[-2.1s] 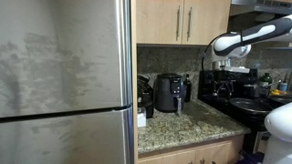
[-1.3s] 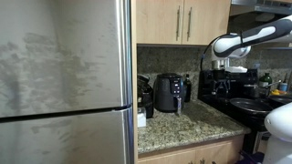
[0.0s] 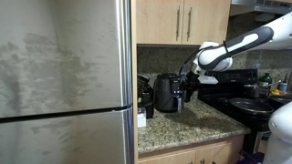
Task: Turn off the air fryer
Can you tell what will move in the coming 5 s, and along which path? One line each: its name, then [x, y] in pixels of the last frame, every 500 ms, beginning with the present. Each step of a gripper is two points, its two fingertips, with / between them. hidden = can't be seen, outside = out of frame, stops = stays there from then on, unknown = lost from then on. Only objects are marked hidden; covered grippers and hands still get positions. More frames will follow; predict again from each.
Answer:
gripper: [190, 95]/[181, 96] [187, 94]/[178, 95] [183, 91]/[174, 90] [185, 93]/[175, 93] [186, 97]/[176, 96] [183, 92]/[174, 90] [177, 95]/[167, 91] [178, 94]/[168, 90] [178, 94]/[169, 90] [182, 92]/[173, 87] [182, 93]/[172, 89]

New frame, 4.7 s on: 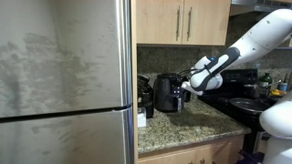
gripper: [182, 92]/[173, 88] [183, 92]/[173, 88] [182, 92]/[173, 88] [182, 93]/[173, 88] [191, 89]/[179, 84] [194, 88]/[182, 83] [187, 91]/[176, 87] [184, 91]/[173, 88] [181, 94]/[171, 90] [177, 92]/[167, 88] [177, 92]/[167, 88]

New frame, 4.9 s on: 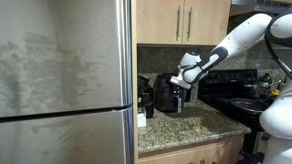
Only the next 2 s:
gripper: [177, 91]/[167, 88] [176, 92]/[166, 88] [177, 92]/[167, 88] [174, 93]/[165, 89] [173, 97]/[163, 92]

